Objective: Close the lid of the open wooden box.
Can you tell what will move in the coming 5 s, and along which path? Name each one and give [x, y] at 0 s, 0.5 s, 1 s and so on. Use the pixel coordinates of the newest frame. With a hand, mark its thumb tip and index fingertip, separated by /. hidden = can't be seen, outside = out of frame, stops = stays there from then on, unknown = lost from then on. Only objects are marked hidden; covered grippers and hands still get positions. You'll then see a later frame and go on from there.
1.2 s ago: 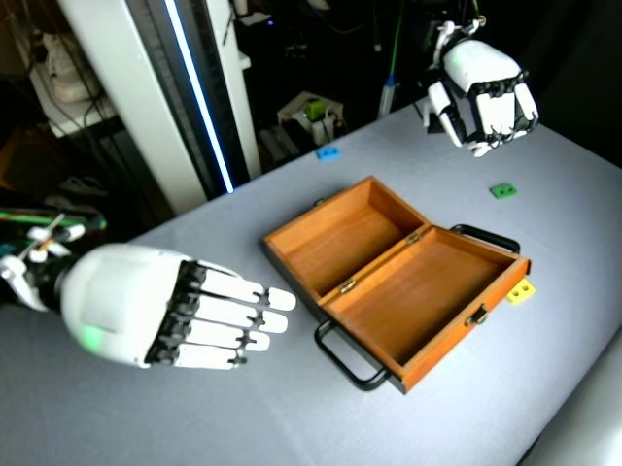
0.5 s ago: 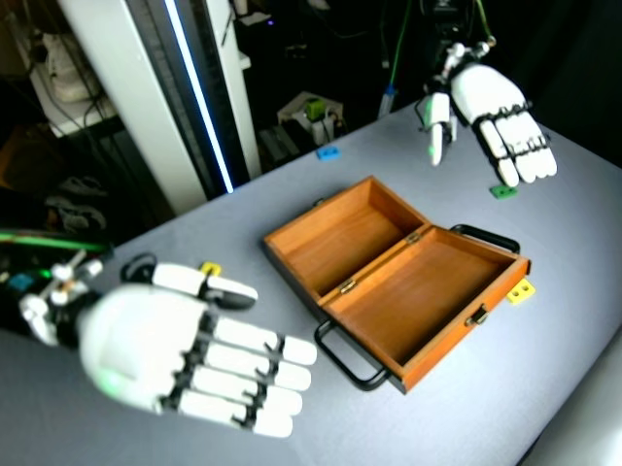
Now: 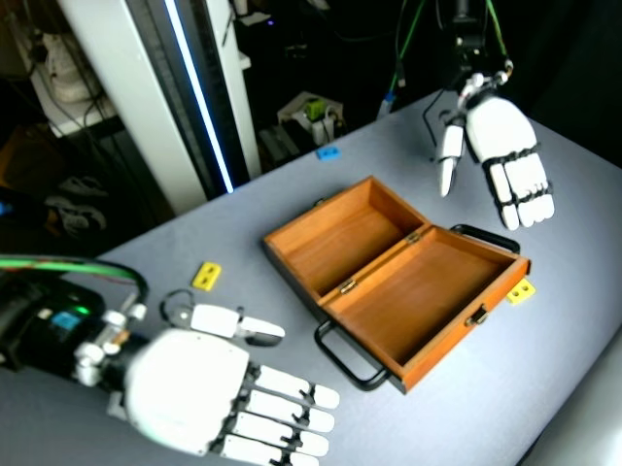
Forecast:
wooden box with hinged lid: [394, 279] [394, 279] [393, 278] [388, 272] [376, 253] [363, 236] [352, 225] [347, 225] [345, 228] stops
left robot hand: [283, 334]/[338, 400] [293, 338]/[345, 400] [308, 326]/[362, 384] [310, 322]/[364, 379] [311, 297]/[368, 353] [305, 273]/[366, 325] [276, 256]/[347, 289] [264, 253]/[333, 285] [227, 257]/[308, 273] [218, 256]/[302, 271] [218, 254]/[302, 273]
right robot hand: [443, 195]/[512, 229] [439, 215]/[506, 249] [433, 217]/[496, 248] [430, 211]/[492, 242] [426, 192]/[491, 228] [421, 173]/[487, 215] [414, 147]/[471, 200] [401, 145]/[453, 197] [397, 149]/[446, 200] [393, 153]/[442, 199] [388, 157]/[437, 198]

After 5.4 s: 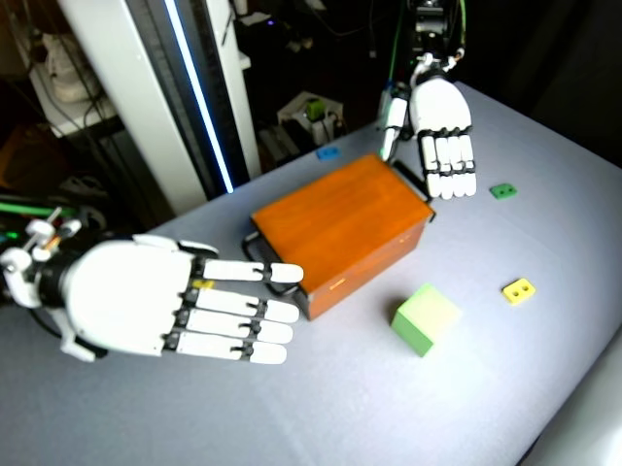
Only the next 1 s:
left robot hand: [218, 252]/[302, 274] [227, 224]/[307, 246] [232, 207]/[309, 229]
right robot hand: [384, 160]/[433, 196] [407, 140]/[478, 161] [421, 128]/[505, 140]

